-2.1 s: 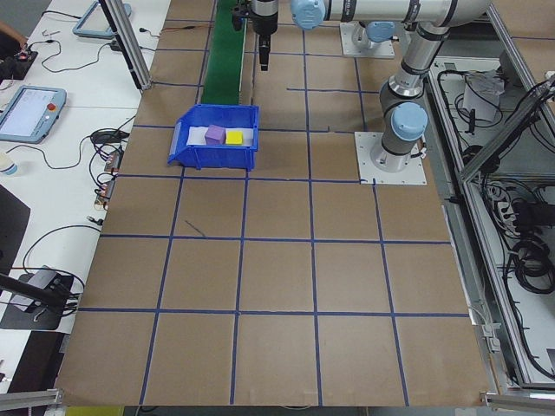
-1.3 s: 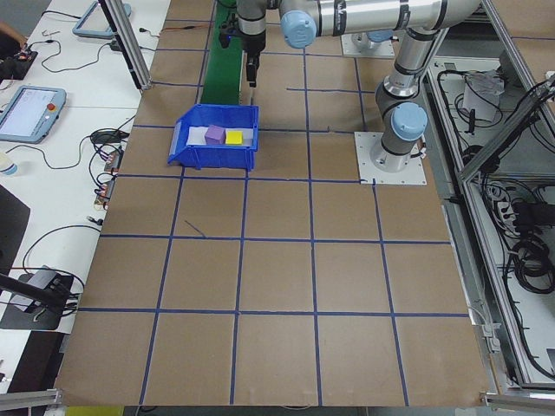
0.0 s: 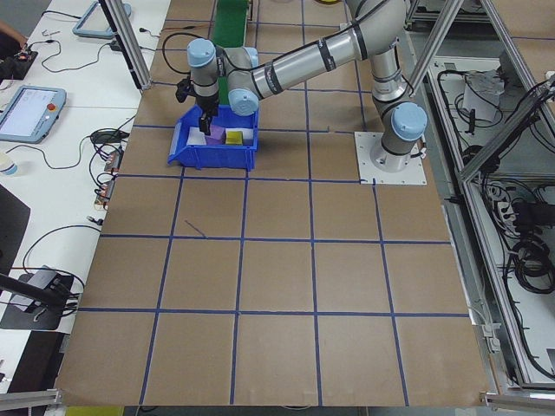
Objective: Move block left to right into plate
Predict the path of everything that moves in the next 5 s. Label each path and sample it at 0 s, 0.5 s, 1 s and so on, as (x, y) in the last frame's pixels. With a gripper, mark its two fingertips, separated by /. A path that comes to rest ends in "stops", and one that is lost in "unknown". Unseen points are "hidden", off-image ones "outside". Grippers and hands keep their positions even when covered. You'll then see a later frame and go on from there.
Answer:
purple block: (215, 135) (215, 135) (214, 134) (210, 131) (210, 116) (217, 83) (223, 56) (219, 67) (215, 78) (216, 88) hidden
robot's left gripper: (208, 133)/(215, 115) (209, 137)/(217, 120) (213, 141)/(221, 125) (215, 139)/(220, 128) (204, 117)/(209, 106) (216, 51)/(221, 40) (226, 62)/(230, 51) (222, 74)/(225, 65) (216, 80)/(221, 67) (217, 85)/(222, 69) (211, 77)/(216, 60)

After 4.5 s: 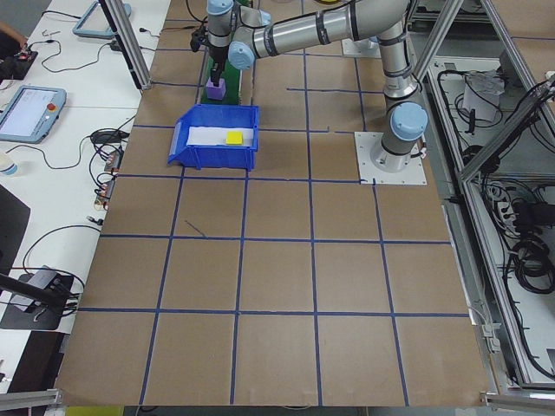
purple block: (216, 88) hidden hidden hidden hidden hidden hidden hidden (222, 48) hidden hidden
yellow block: (234, 139) (234, 139) (234, 139) (234, 139) (234, 139) (234, 139) (234, 138) (234, 137) (232, 133) (224, 116) (224, 103)
robot's left gripper: (217, 85)/(222, 69) (212, 77)/(217, 61) (210, 102)/(215, 84) (228, 127)/(230, 109) (237, 136)/(237, 119) (239, 140)/(239, 124) (237, 144)/(237, 128) (234, 147)/(235, 133) (225, 137)/(227, 125) (218, 115)/(220, 103) (217, 74)/(220, 62)

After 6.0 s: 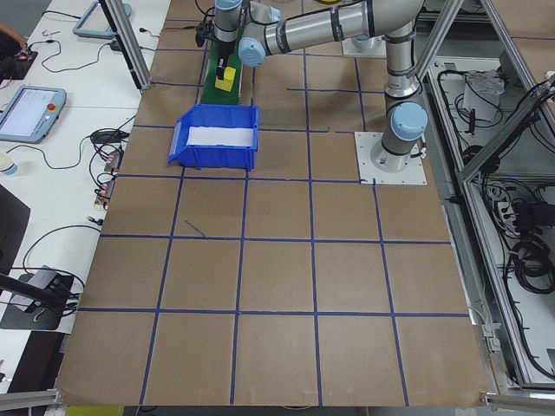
yellow block: (225, 79) (223, 85) (222, 88) (223, 83) (224, 78) (225, 72) (226, 67) (226, 63) (227, 59) (228, 54) (228, 49)
robot's left gripper: (221, 77)/(223, 66) (222, 84)/(225, 71) (218, 85)/(222, 68) (222, 72)/(226, 54) (253, 57)/(256, 41) (266, 60)/(267, 43) (269, 59)/(270, 42) (270, 62)/(271, 45) stops
robot's right gripper: outside (224, 0)/outside (225, 1)/outside outside (220, 1)/outside (220, 3)/outside (225, 8)/(228, 6) outside outside outside outside

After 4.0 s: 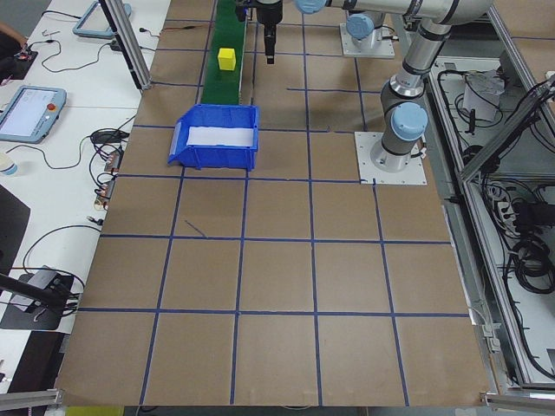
yellow block: (227, 59) (228, 54) (228, 49) (228, 44) (229, 39) (230, 34) (231, 30) (231, 26) (232, 22) (232, 18) (232, 13)
robot's right gripper: outside outside outside outside outside outside outside outside outside outside (227, 1)/outside

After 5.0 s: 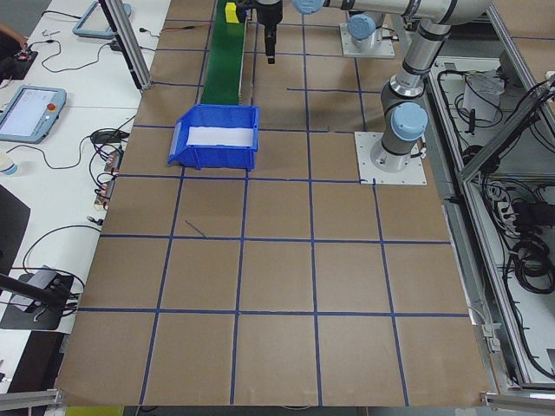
robot's right gripper: (227, 1)/(229, 0) (229, 3)/(232, 2) (229, 7)/(231, 5) (234, 7)/(235, 4) outside outside outside outside outside outside outside

